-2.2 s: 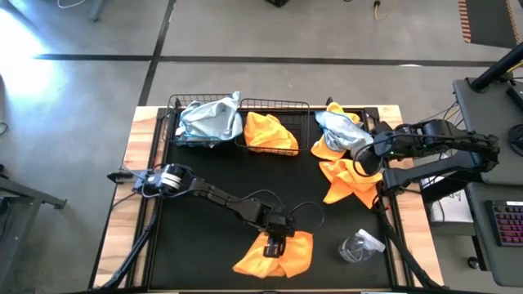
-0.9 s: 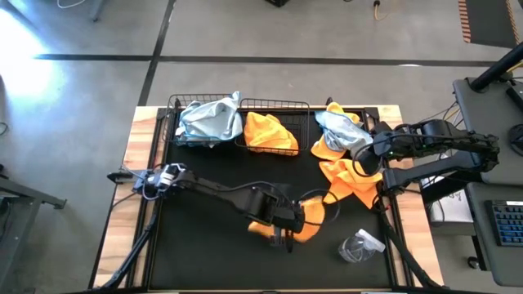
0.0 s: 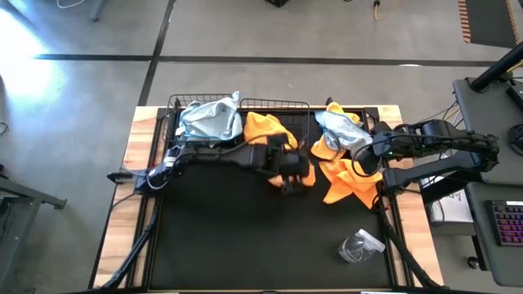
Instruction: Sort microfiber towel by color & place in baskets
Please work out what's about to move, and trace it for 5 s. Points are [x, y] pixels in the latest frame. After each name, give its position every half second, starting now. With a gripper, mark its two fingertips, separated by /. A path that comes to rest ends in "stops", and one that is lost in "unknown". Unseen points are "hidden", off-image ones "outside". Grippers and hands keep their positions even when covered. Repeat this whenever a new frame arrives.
orange microfiber towel: [293, 171] [288, 142] [288, 133] [287, 124] [283, 119] [279, 123] stops
robot's left gripper: [294, 160]/[294, 160] [289, 114]/[289, 114] [282, 92]/[282, 92] [274, 102]/[274, 102] [273, 100]/[275, 104] [267, 101]/[271, 109] [256, 96]/[260, 105] [237, 130]/[240, 139] [212, 140]/[216, 149] [212, 154]/[216, 162] [230, 159]/[233, 166]

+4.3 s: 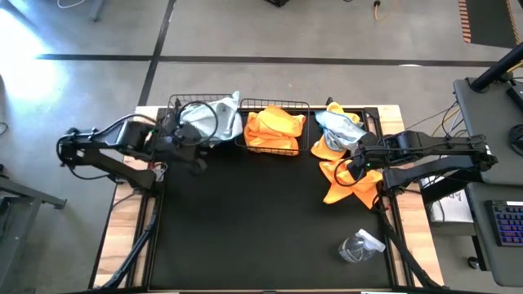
robot's left gripper: [201, 145]/[207, 153] [226, 158]/[229, 165] [233, 156]/[235, 164] [233, 148]/[235, 157] stops
robot's right gripper: [359, 161]/[361, 159] [359, 158]/[361, 157] [364, 143]/[366, 142] [370, 140]/[373, 139] [377, 140]/[380, 139] [380, 146]/[382, 145] [370, 143]/[374, 143] [364, 154]/[370, 148] [366, 159]/[373, 152] [356, 152]/[363, 145] [355, 146]/[362, 140]

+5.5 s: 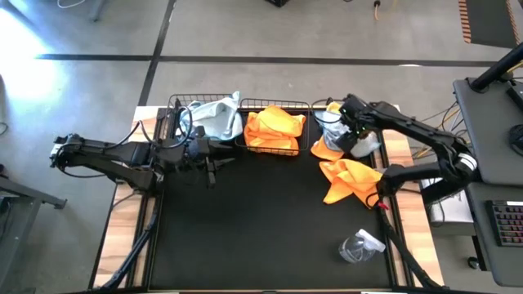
light blue microfiber towel: [346, 134] [346, 133] [346, 133] [346, 134] [346, 134] [346, 135] [346, 136] [346, 136] [344, 136] [331, 130] [310, 118]
robot's right gripper: [348, 137]/[355, 131] [343, 135]/[348, 127] [341, 126]/[345, 118] [342, 128]/[346, 120] [346, 134]/[350, 126] [353, 145]/[357, 137] [354, 150]/[358, 143] [353, 149]/[353, 148] [345, 140]/[345, 140] [323, 112]/[323, 112] [301, 94]/[301, 94]

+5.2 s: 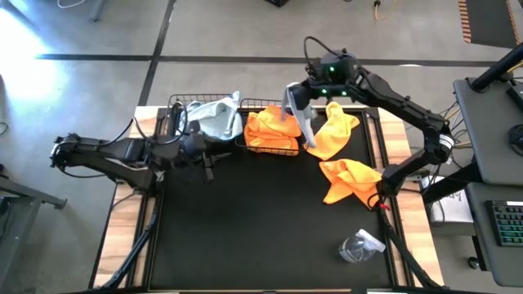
light blue microfiber towel: [299, 112] [277, 109] [255, 106] [229, 109] [219, 116] [215, 123] [216, 124] stops
robot's left gripper: [229, 143]/[232, 153] [224, 132]/[228, 141] [214, 122]/[219, 131] [202, 117]/[207, 126] [200, 118]/[206, 128] [201, 121]/[206, 130] [201, 122]/[206, 131] [201, 123]/[206, 132] [204, 124]/[209, 133] stops
robot's right gripper: [293, 87]/[293, 87] [277, 73]/[277, 73] [256, 75]/[256, 75] [231, 75]/[231, 75] [217, 83]/[217, 83] [212, 98]/[212, 98] [213, 98]/[213, 98] [224, 85]/[224, 85] [230, 102]/[232, 100] [241, 126]/[243, 121] [274, 122]/[277, 115]

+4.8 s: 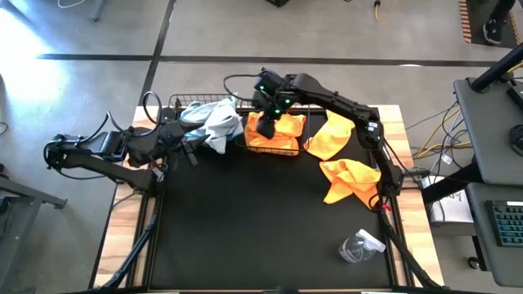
robot's right gripper: [259, 126]/[262, 120] [291, 122]/[294, 115] [301, 119]/[305, 113] [323, 140]/[327, 134] [332, 134]/[336, 128] [331, 132]/[336, 127] [339, 133]/[344, 129] [334, 141]/[340, 137] [333, 143]/[339, 140] [334, 143]/[337, 141] [335, 143]/[335, 143]

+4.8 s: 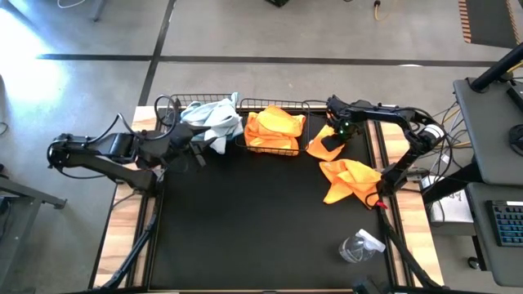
orange microfiber towel: [331, 136] [329, 136] [326, 129] [331, 115] [323, 88] [317, 83] [301, 100] [282, 110] [279, 121] [277, 126] [277, 127]
robot's right gripper: [335, 143]/[336, 142] [333, 143]/[333, 143] [334, 131]/[334, 131] [337, 109]/[337, 109] [338, 78]/[339, 78] [333, 71]/[333, 71] [316, 87]/[316, 86] [297, 96]/[297, 95] [290, 106]/[290, 105] [288, 112]/[288, 112] [287, 113]/[287, 113]

